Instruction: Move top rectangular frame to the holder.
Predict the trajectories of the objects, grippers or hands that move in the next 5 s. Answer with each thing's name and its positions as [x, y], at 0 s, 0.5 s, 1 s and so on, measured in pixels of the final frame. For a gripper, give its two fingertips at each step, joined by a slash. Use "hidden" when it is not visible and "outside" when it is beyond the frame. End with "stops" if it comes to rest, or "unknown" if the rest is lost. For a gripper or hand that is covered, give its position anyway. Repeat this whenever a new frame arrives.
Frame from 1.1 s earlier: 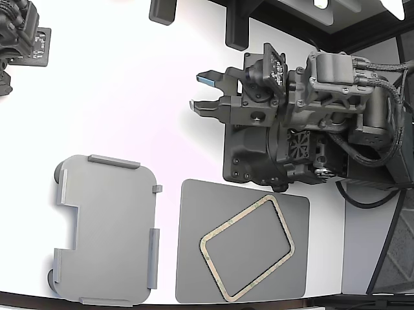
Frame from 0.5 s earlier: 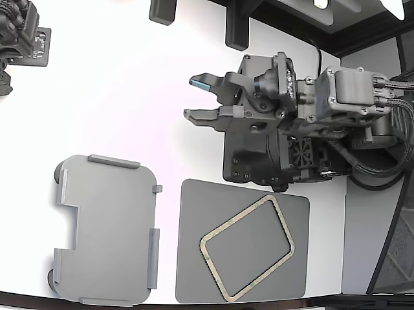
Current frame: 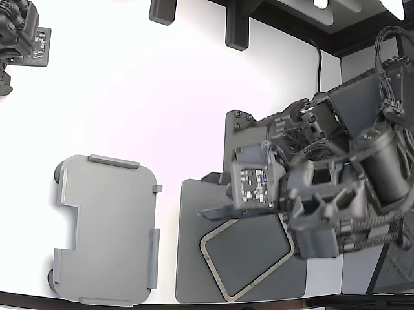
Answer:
tan rectangular frame: [248, 248] [248, 248] [248, 248] [248, 248] [248, 248] [248, 248] [248, 250] [246, 269] [201, 270] [131, 239] [118, 229]
right gripper: [202, 179]/[199, 213] [214, 205]/[209, 216] [226, 231]/[219, 219] [229, 240]/[223, 221] [226, 239]/[219, 222] [224, 235]/[217, 225] [222, 233]/[218, 228] [226, 234]/[223, 235] [206, 225]/[204, 231] [162, 207]/[161, 211] [152, 201]/[150, 205]

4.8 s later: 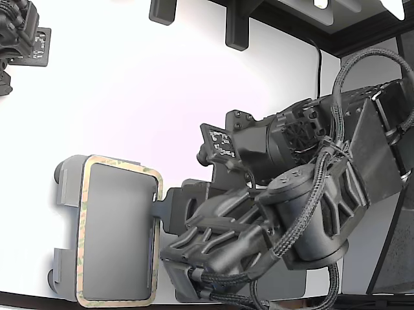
tan rectangular frame: [120, 232] [116, 227] [113, 230] [113, 231] [113, 231] [112, 230] [109, 230] stops
right gripper: [153, 205]/[152, 209] [150, 198]/[148, 202] [147, 202]/[145, 206] [146, 203]/[145, 207] [146, 204]/[145, 208] [147, 205]/[145, 208] [148, 204]/[146, 208] [151, 196]/[143, 197] [169, 129]/[157, 156] [202, 70]/[194, 101] [201, 78]/[194, 108]

